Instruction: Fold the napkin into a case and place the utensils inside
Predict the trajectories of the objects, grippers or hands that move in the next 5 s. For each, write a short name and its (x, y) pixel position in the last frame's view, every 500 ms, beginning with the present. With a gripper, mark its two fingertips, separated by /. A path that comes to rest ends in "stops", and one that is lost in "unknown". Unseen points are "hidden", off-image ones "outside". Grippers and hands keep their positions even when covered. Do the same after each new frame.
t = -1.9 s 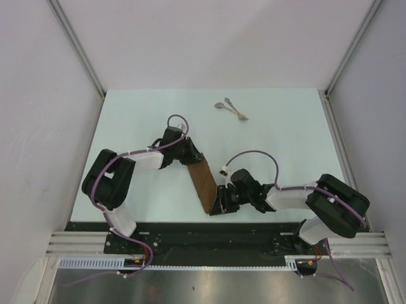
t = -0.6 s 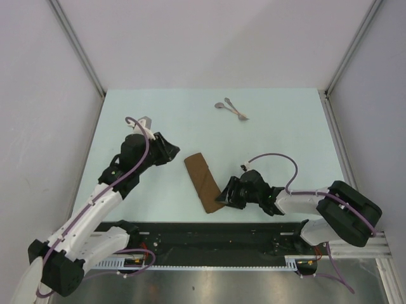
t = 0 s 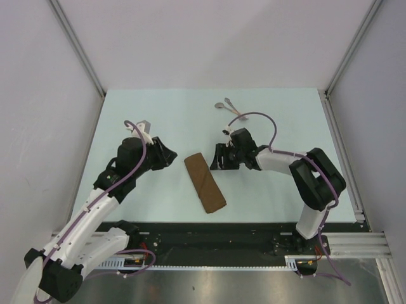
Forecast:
brown folded napkin: (205, 183) (203, 184) (173, 192) (157, 196) stops
silver fork: (236, 110) (236, 110) (236, 110) (236, 110) (236, 110) (236, 110) (239, 108) (243, 107) (244, 106) (244, 106) (244, 112)
robot's left gripper: (170, 155)/(176, 154) (174, 155)/(180, 154) (174, 155)/(179, 154) (172, 158)/(178, 157) (170, 150)/(179, 150) (185, 153)/(193, 153) (189, 153)/(197, 153) (192, 154)/(199, 154) (195, 154)/(202, 154) stops
robot's right gripper: (211, 168)/(220, 168) (198, 169)/(200, 169) (158, 181)/(158, 181) (143, 186)/(145, 183) (190, 119)/(201, 120) (225, 115)/(236, 112) (237, 114)/(243, 113) (242, 112)/(247, 111) (244, 109)/(249, 108) (245, 111)/(248, 111) (243, 118)/(245, 117)

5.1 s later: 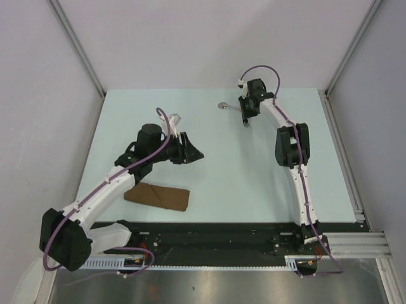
silver fork: (244, 113) (239, 128) (219, 155) (213, 169) (211, 170) (210, 165) (211, 172) (212, 171) (215, 162) (217, 156) (213, 159)
robot's left gripper: (197, 155)/(203, 155) (199, 156)/(206, 154) (207, 154)/(213, 150) (206, 160)/(209, 159) (205, 158)/(205, 158) (204, 154)/(204, 154) (206, 160)/(206, 160) (206, 161)/(207, 161) (190, 163)/(198, 156) (194, 163)/(201, 153) (196, 157)/(204, 149)
robot's right gripper: (244, 118)/(245, 118) (242, 134)/(242, 134) (221, 161)/(221, 161) (216, 173)/(216, 173) (218, 177)/(228, 175) (221, 175)/(229, 178) (212, 183)/(217, 178) (213, 187)/(213, 187) (225, 161)/(225, 161) (226, 157)/(226, 157) (225, 160)/(225, 160)

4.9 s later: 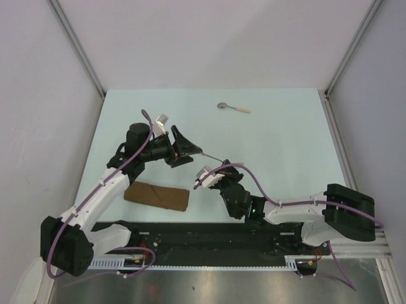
silver fork: (214, 158) (209, 160) (204, 164) (203, 167) (203, 170) (201, 176) (192, 187) (182, 188) (175, 189) (171, 190) (169, 191)
robot's left gripper: (194, 159)/(202, 150) (202, 153)/(202, 153) (192, 156)/(192, 156) (192, 160)/(192, 160) (193, 164)/(193, 164) (155, 159)/(161, 157) (143, 185)/(143, 185) (141, 187)/(141, 187) (139, 186)/(139, 186) stops
robot's right gripper: (225, 160)/(225, 160) (219, 167)/(229, 158) (229, 166)/(244, 162) (226, 184)/(231, 184) (226, 178)/(226, 178) (225, 178)/(225, 178) (214, 191)/(214, 191) (200, 187)/(200, 187) (194, 191)/(194, 191) stops

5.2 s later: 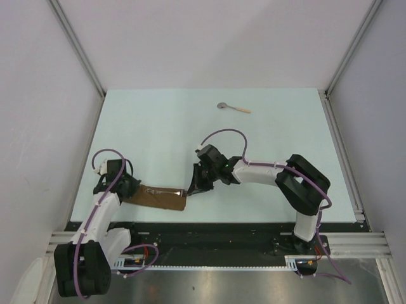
silver fork: (167, 192) (170, 193) (170, 193) (165, 193) (160, 192) stops
spoon with wooden handle: (233, 108) (233, 108) (233, 108) (233, 108) (233, 108) (233, 108) (233, 108) (233, 108) (233, 108) (230, 110) (229, 119)
robot's left gripper: (137, 186)/(137, 186) (137, 187)/(137, 187) (136, 188)/(136, 188) (135, 188)/(135, 188) (135, 187)/(135, 187) (136, 186)/(136, 186) (151, 172)/(152, 171) (188, 169)/(192, 169) (198, 171)/(201, 171) stops
robot's right gripper: (189, 193)/(189, 193) (192, 194)/(192, 194) (190, 195)/(190, 195) (183, 193)/(183, 193) (177, 191)/(177, 191) (172, 192)/(174, 193) (205, 151)/(217, 153) (239, 128)/(251, 130) (244, 113)/(257, 109) (242, 116)/(245, 114) (238, 129)/(238, 129)

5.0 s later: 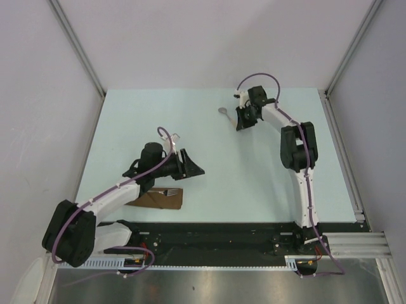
spoon with wooden handle: (230, 118) (215, 160) (209, 168) (211, 165) (215, 166) (220, 167) (228, 164) (225, 163) (210, 157) (199, 154) (198, 154)
robot's left gripper: (198, 173)/(204, 172) (211, 177)/(218, 171) (218, 178)/(218, 178) (218, 173)/(218, 173) (221, 179)/(221, 179) (224, 180)/(228, 182) (223, 188)/(225, 190) (225, 188)/(225, 188) (206, 166)/(206, 166) (197, 170)/(197, 170) (197, 170)/(198, 170)
robot's right gripper: (238, 129)/(238, 129) (224, 174)/(224, 174) (214, 186)/(214, 186) (222, 173)/(234, 173) (214, 165)/(223, 164) (214, 162)/(214, 162) (221, 159)/(221, 159) (220, 164)/(220, 164) (219, 147)/(229, 147) (199, 157)/(208, 157) (194, 153)/(195, 153)

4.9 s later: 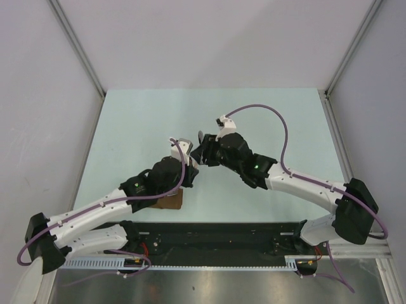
spoon with wooden handle: (199, 154) (198, 153) (198, 153) (197, 153) (196, 156) (194, 162) (187, 171) (175, 181) (170, 189) (171, 192) (170, 197)
robot's left gripper: (197, 170)/(197, 170) (196, 168)/(205, 171) (213, 178)/(213, 178) (195, 173)/(195, 173) (191, 175)/(192, 175) (184, 173)/(185, 174) (138, 160)/(146, 158) (126, 181)/(126, 181) (124, 189)/(124, 189) stops
robot's right gripper: (192, 153)/(200, 153) (204, 152)/(204, 152) (202, 157)/(205, 155) (207, 141)/(216, 138) (203, 139)/(206, 137) (203, 144)/(203, 144) (203, 169)/(203, 169) (188, 178)/(188, 178) (184, 183)/(184, 183) (181, 187)/(181, 187) (176, 194)/(176, 194)

